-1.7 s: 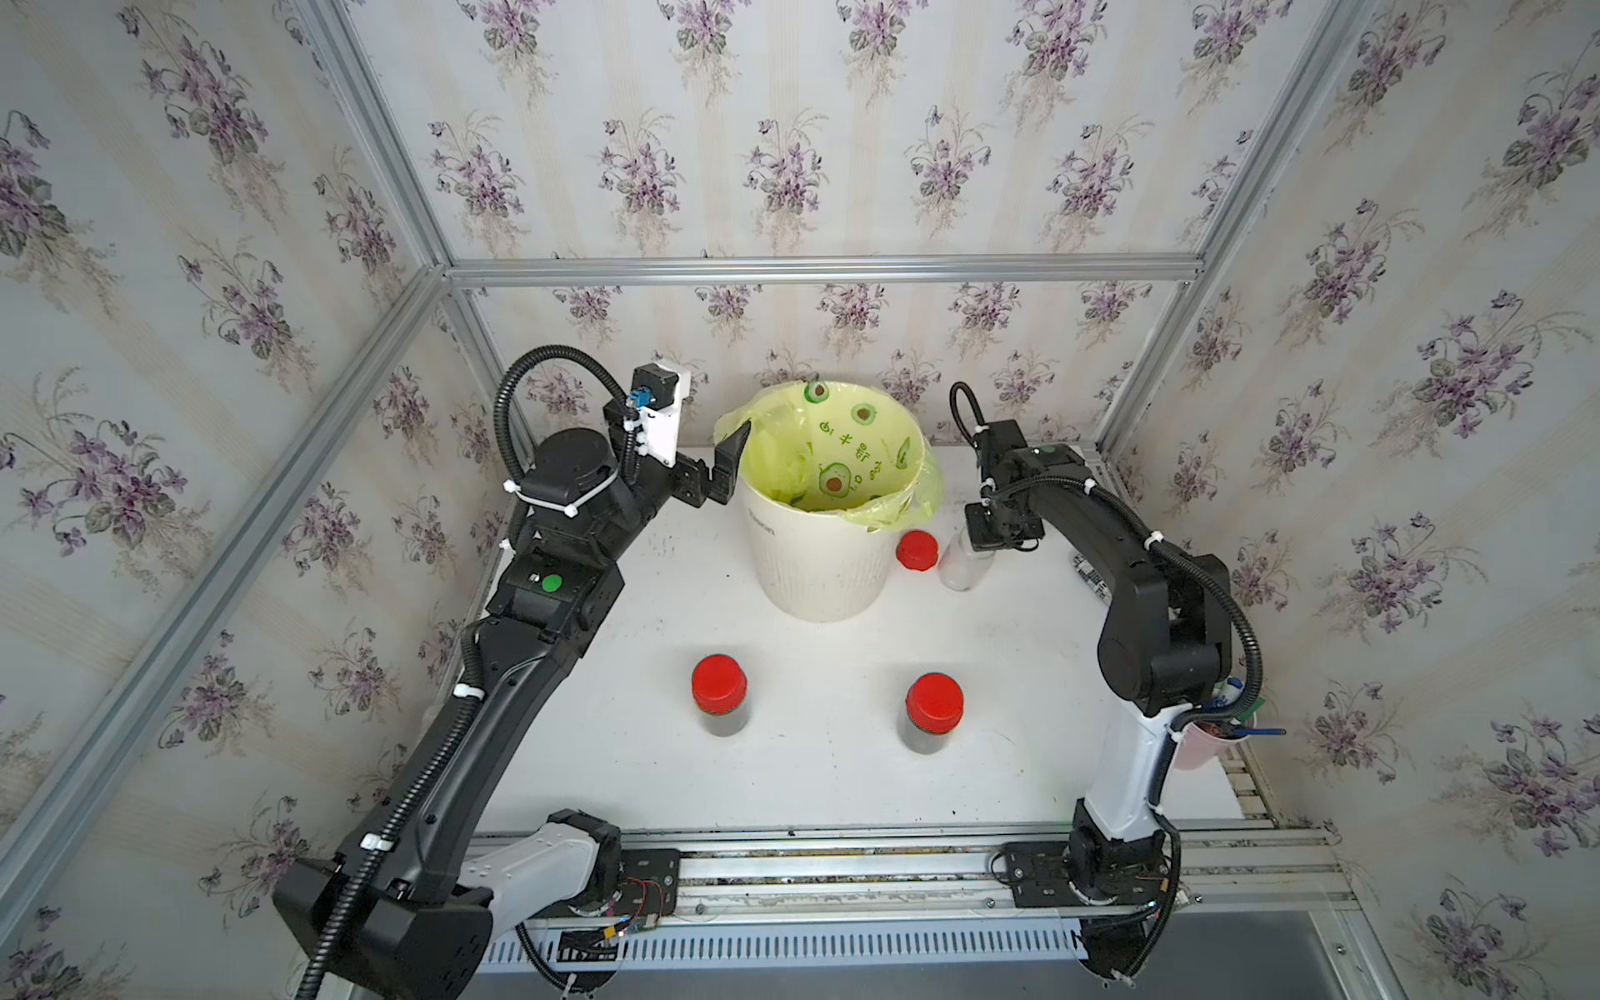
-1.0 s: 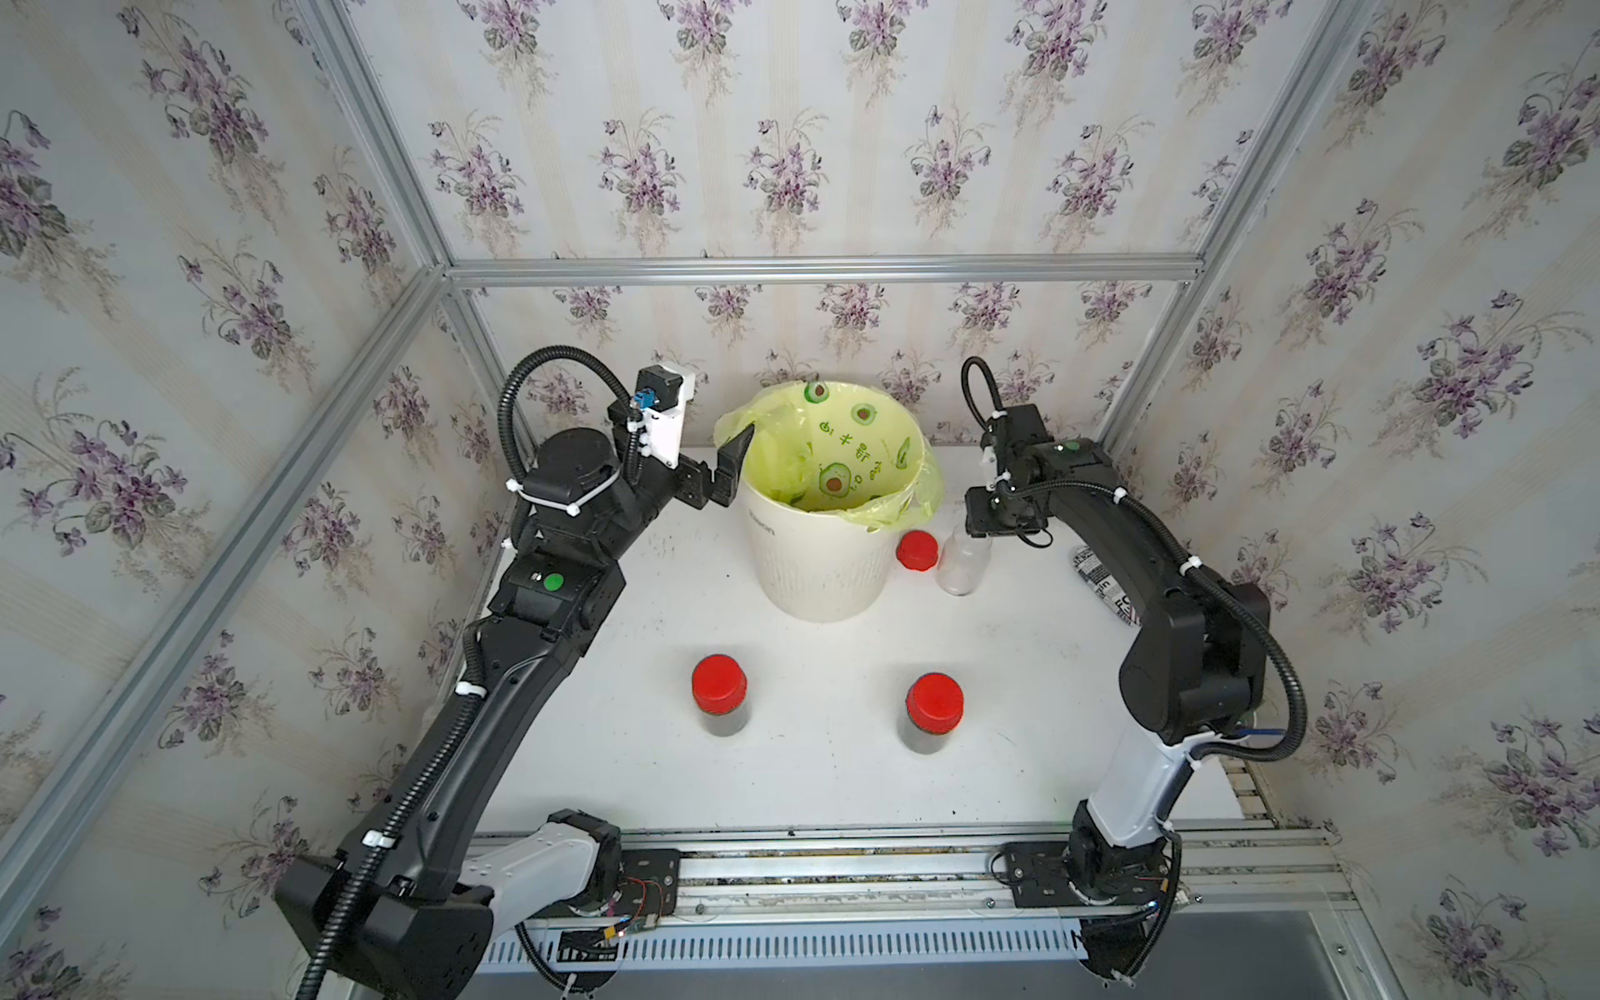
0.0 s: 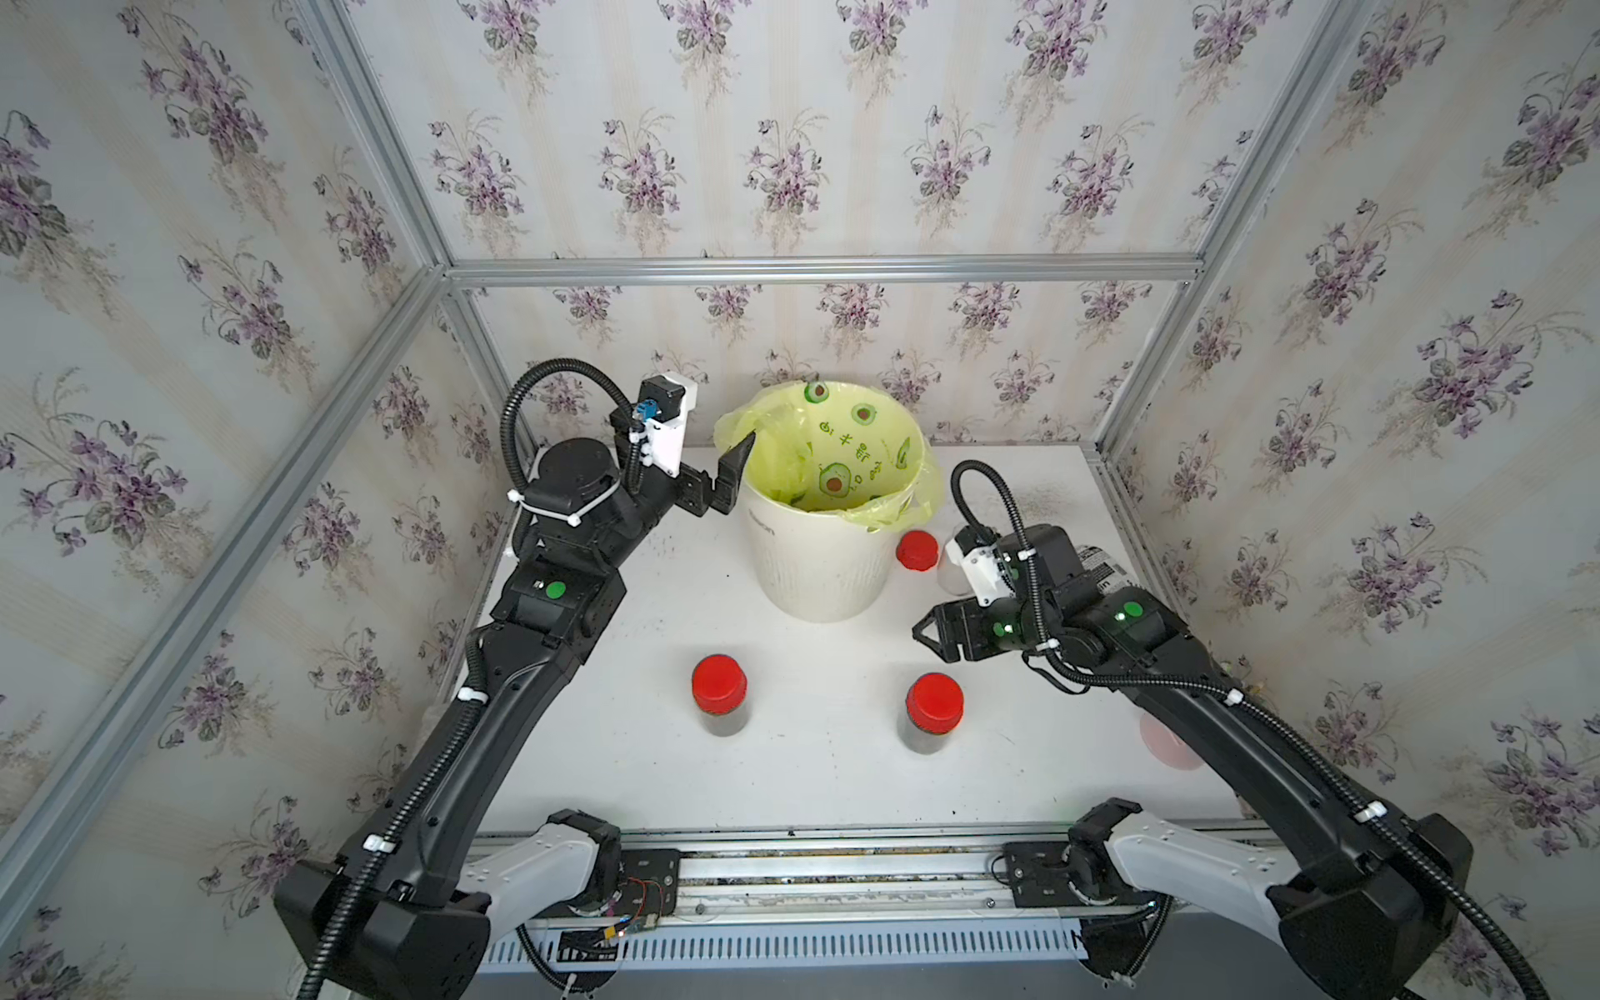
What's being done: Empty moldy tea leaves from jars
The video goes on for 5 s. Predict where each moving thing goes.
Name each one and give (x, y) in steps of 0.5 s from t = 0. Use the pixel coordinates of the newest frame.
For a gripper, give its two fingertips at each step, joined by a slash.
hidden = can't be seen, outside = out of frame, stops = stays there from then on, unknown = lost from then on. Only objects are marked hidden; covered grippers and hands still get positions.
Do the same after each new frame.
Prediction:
clear jar with tea leaves: (928, 720) (928, 720) (928, 720) (928, 720) (921, 701) (915, 681) (908, 661) (875, 620) (839, 576) (815, 563) (804, 562)
red jar lid: (935, 700) (935, 700) hidden hidden hidden hidden (917, 640) (891, 599) (863, 554) (844, 538) (836, 532)
robot's left gripper: (678, 399)/(751, 436) (684, 402)/(756, 440) (686, 404)/(759, 443) (688, 405)/(760, 445) (690, 405)/(762, 446) (691, 405)/(762, 447) (748, 452)/(797, 516) (799, 510)/(818, 587) (811, 527)/(827, 602) stops
robot's right gripper: (918, 631)/(965, 619) (913, 679)/(963, 665) (909, 704)/(961, 689) (910, 708)/(962, 694) (905, 705)/(953, 692) (907, 696)/(950, 685) (899, 644)/(942, 631) (867, 596)/(906, 578) (838, 555)/(872, 534) (822, 549)/(852, 524) (812, 541)/(839, 516)

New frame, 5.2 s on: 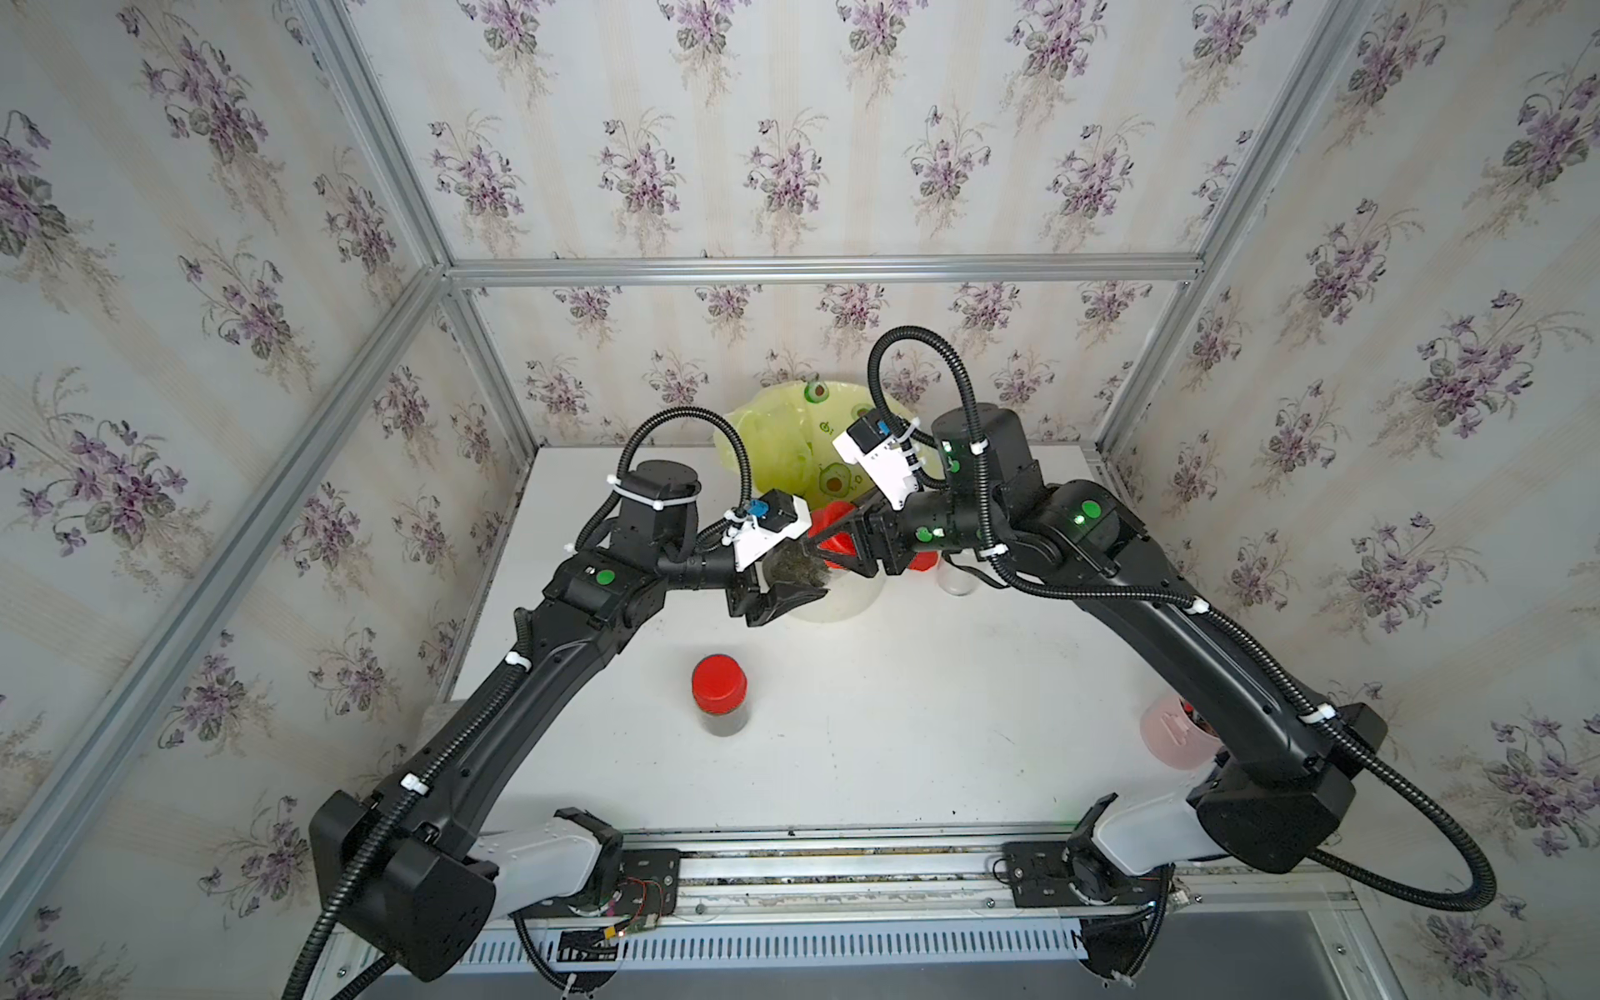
red jar lid: (835, 530) (835, 527) (837, 529) (838, 532) (840, 537) (826, 542) stops
robot's right gripper: (811, 542)/(837, 517) (809, 539)/(834, 514) (811, 538)/(839, 509) (816, 533)/(850, 499) (823, 538)/(854, 507) (825, 533)/(839, 516) (825, 545)/(848, 501) (839, 588)/(864, 530) (813, 578)/(842, 515) (784, 576)/(821, 514) (785, 558)/(822, 512)

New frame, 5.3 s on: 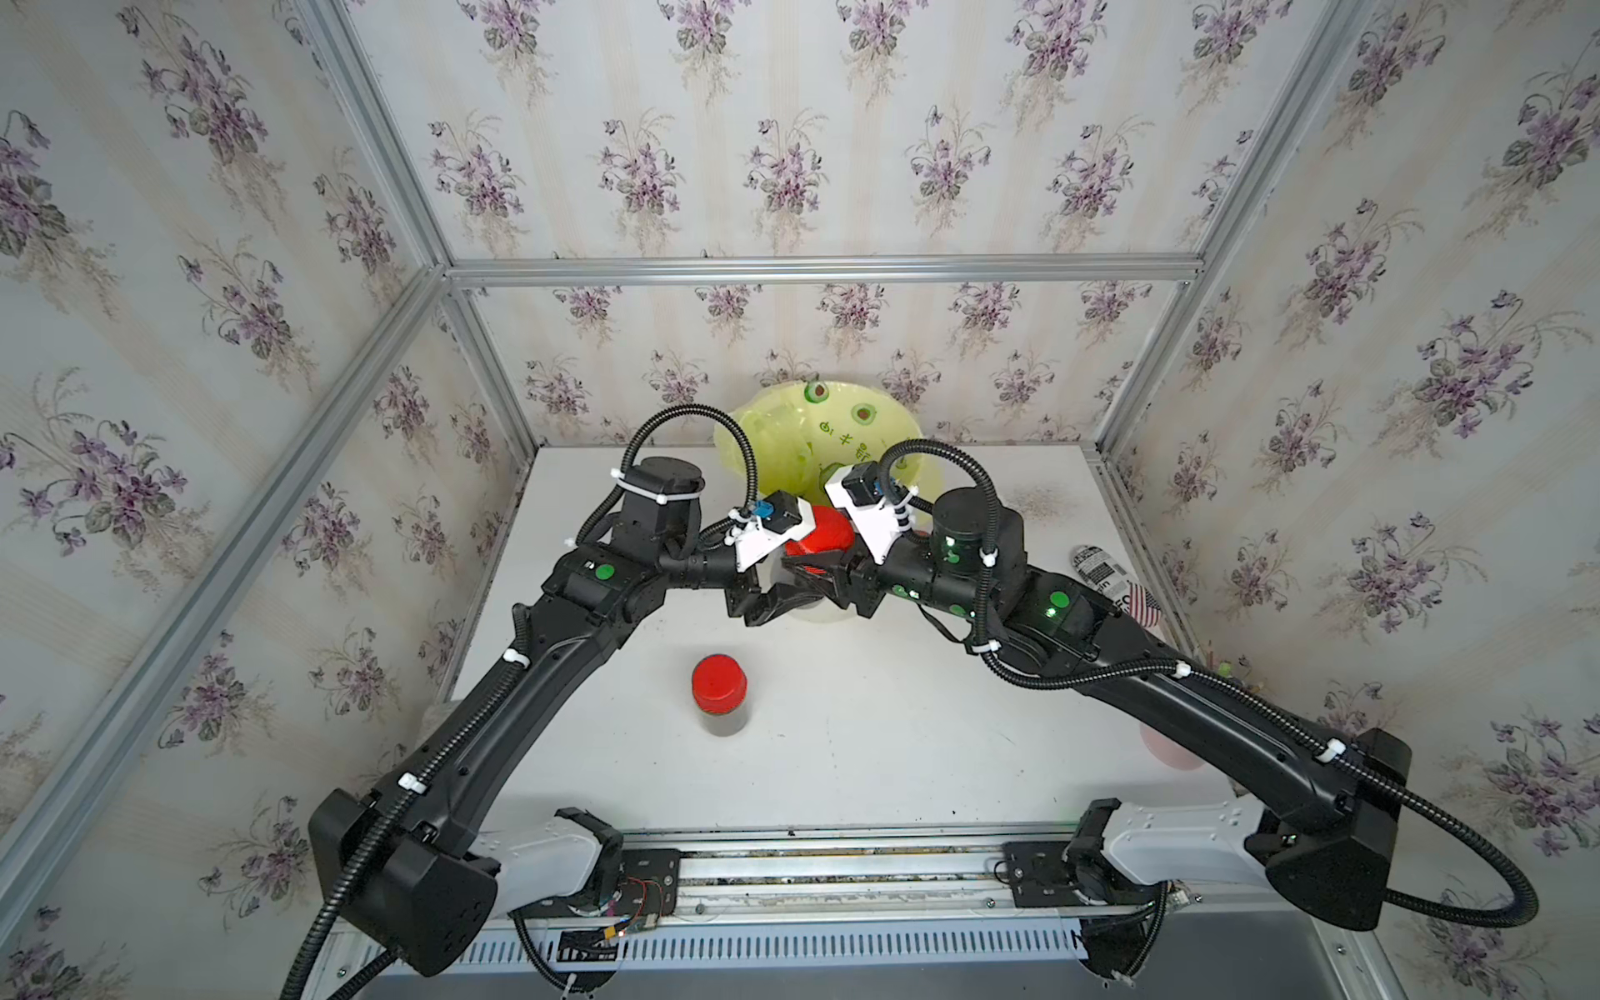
robot's right gripper: (791, 554)/(818, 521) (799, 556)/(828, 524) (803, 556)/(831, 524) (801, 556)/(827, 525) (804, 559)/(830, 529) (805, 559)/(831, 529) (803, 567)/(838, 524) (803, 577)/(844, 524) (818, 561)/(861, 508) (819, 548)/(853, 500) (824, 546)/(844, 510)

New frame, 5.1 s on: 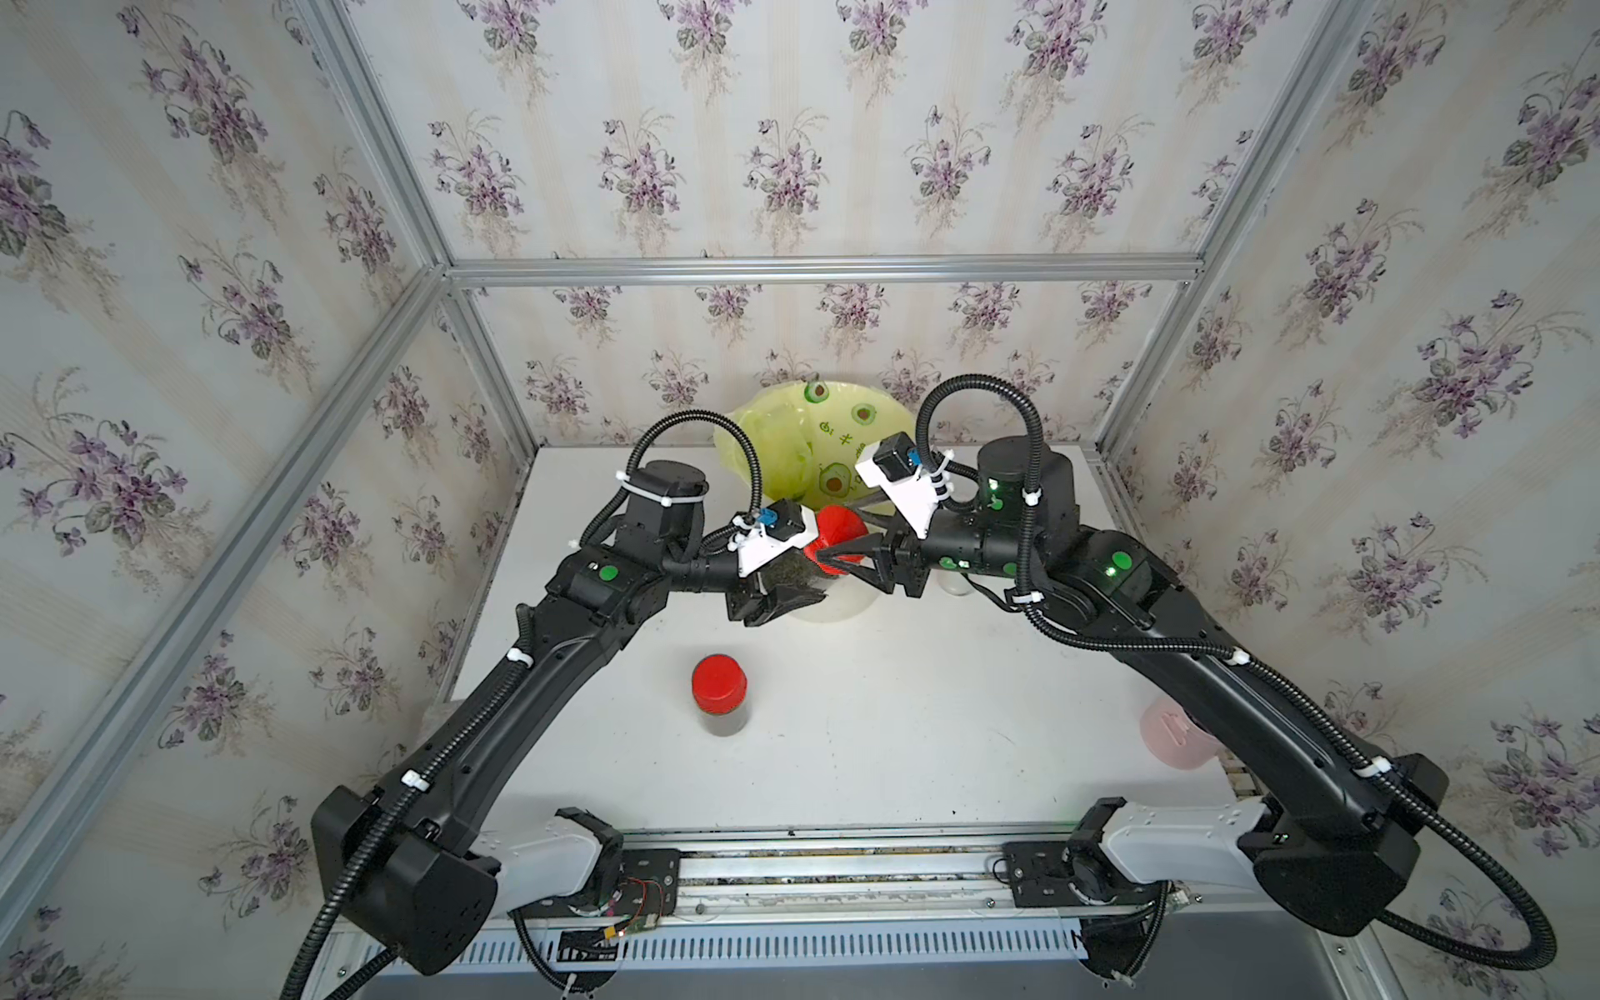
robot's right gripper: (825, 548)/(845, 511) (838, 559)/(846, 514) (850, 579)/(863, 503) (843, 551)/(878, 506) (825, 556)/(862, 522) (829, 548)/(851, 527) (834, 557)/(849, 525) (844, 560)/(856, 527) (856, 569)/(881, 516) (851, 557)/(879, 502) (827, 559)/(856, 507)

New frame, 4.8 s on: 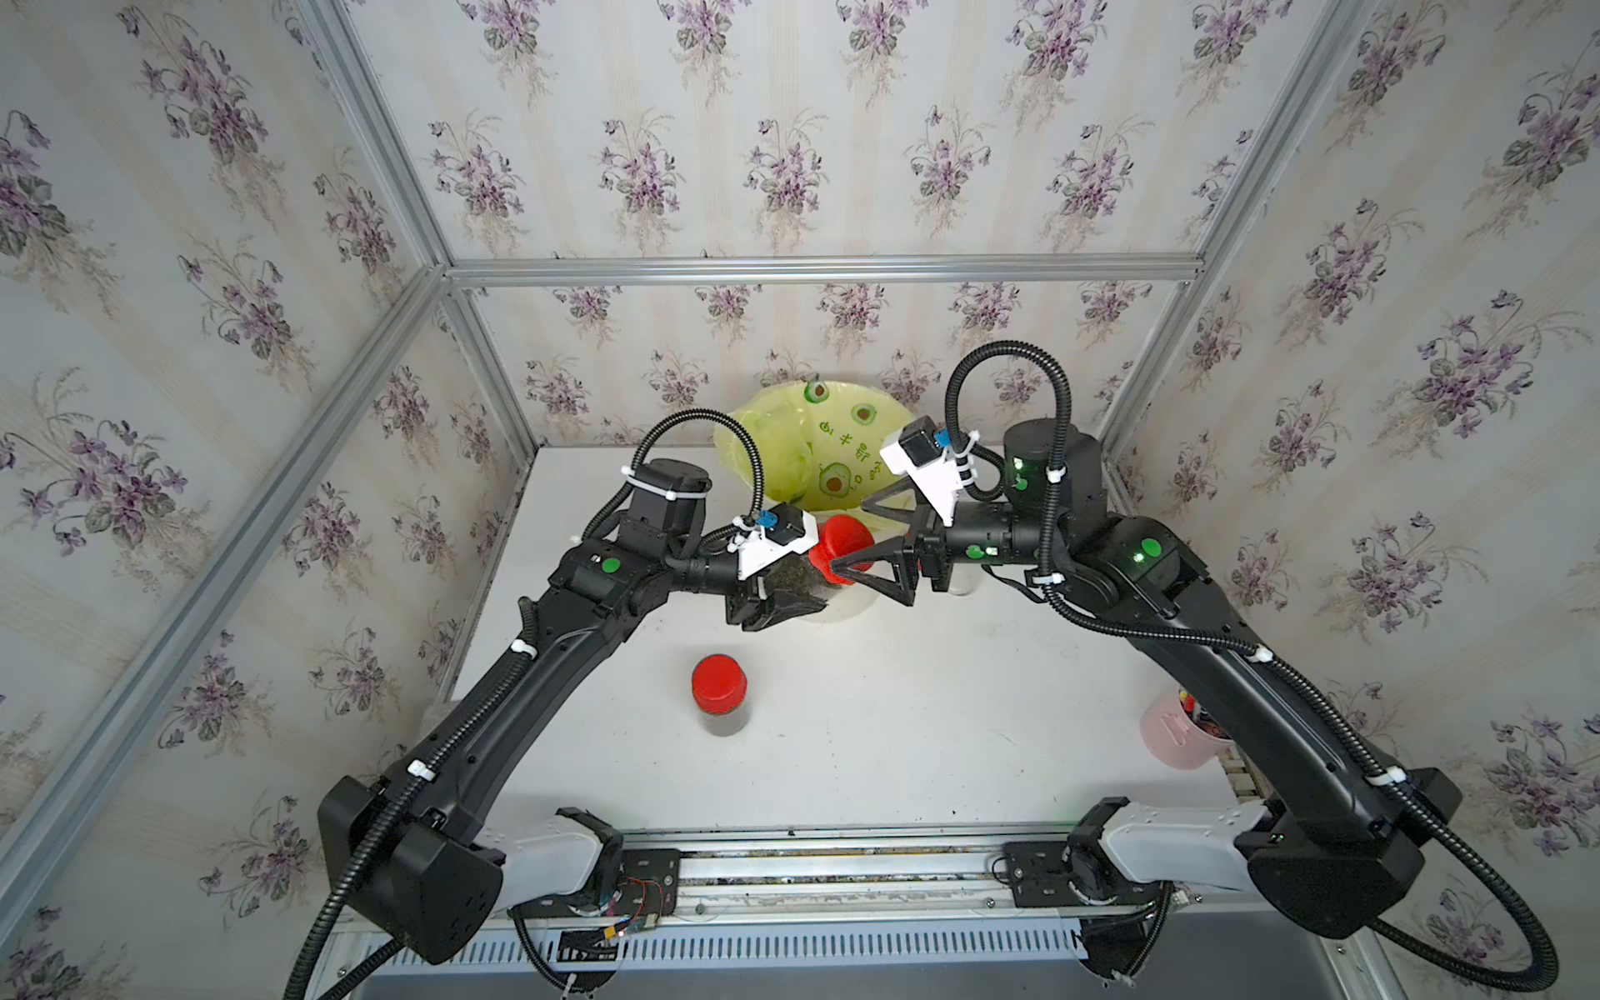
robot's right gripper: (836, 561)/(862, 505) (826, 559)/(854, 517) (828, 560)/(845, 524) (838, 571)/(843, 523) (851, 591)/(855, 513) (848, 563)/(884, 512) (828, 550)/(874, 520) (824, 550)/(860, 527) (827, 549)/(854, 525) (831, 559)/(850, 521) (838, 564)/(845, 519)

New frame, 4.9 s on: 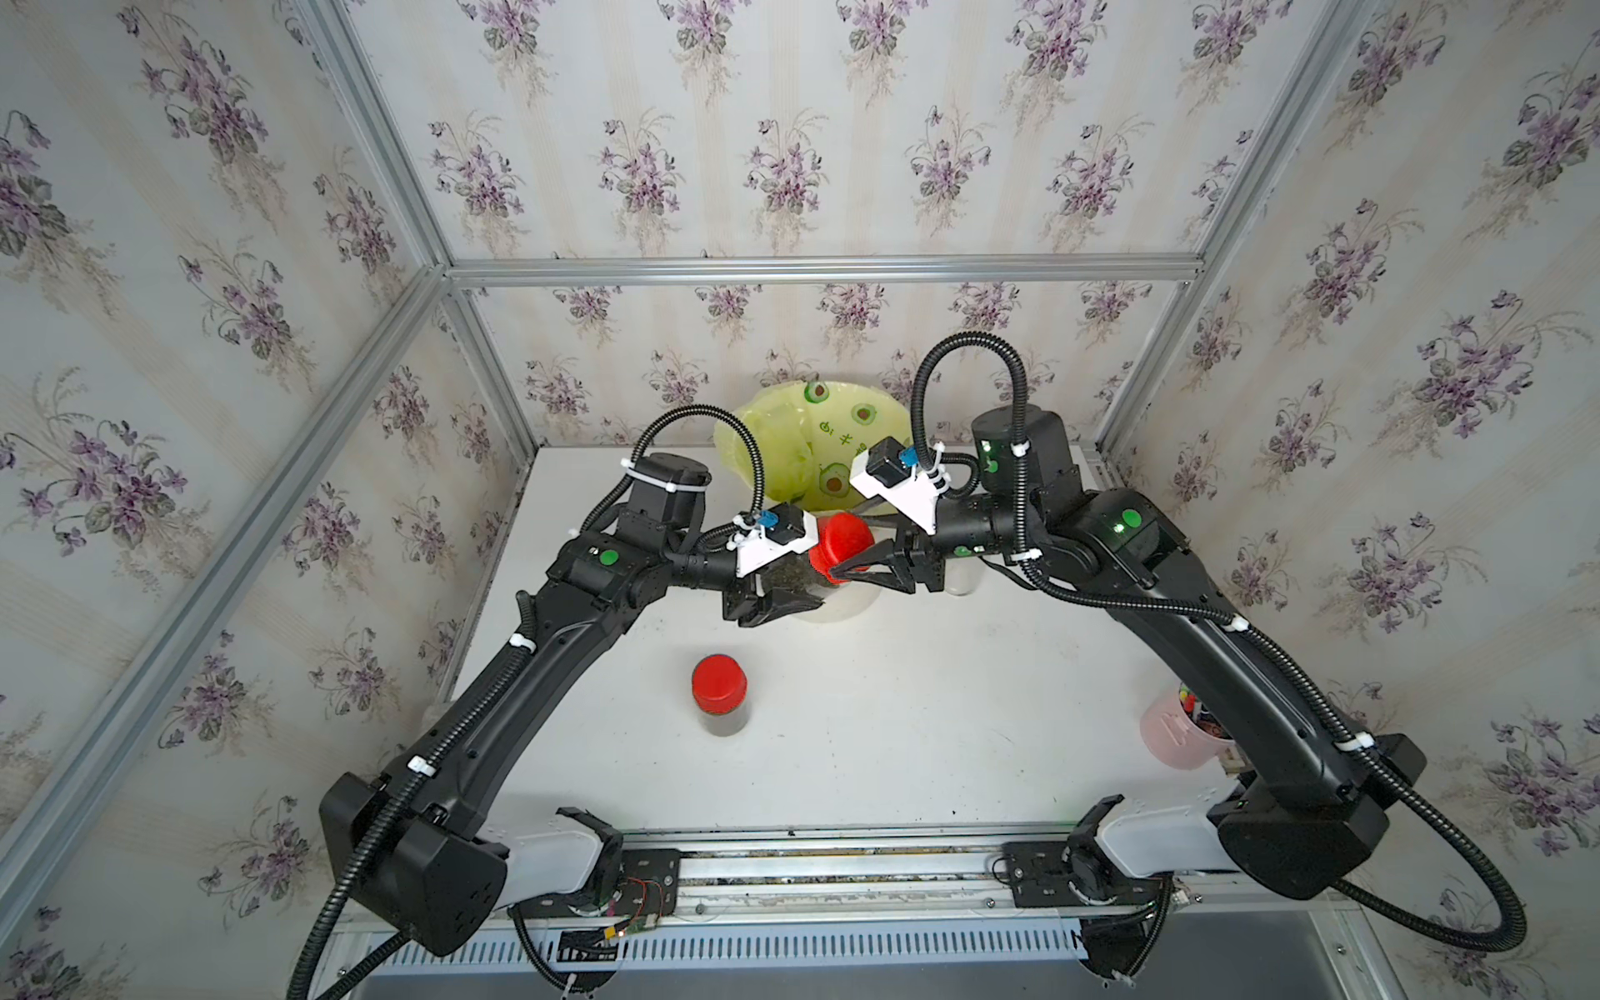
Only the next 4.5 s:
robot's right gripper: (837, 562)/(846, 519) (849, 568)/(855, 521) (845, 584)/(854, 515) (852, 573)/(877, 503) (830, 566)/(870, 517) (826, 558)/(866, 518) (829, 553)/(853, 527) (827, 563)/(845, 523) (840, 574)/(846, 526) (865, 554)/(875, 504)

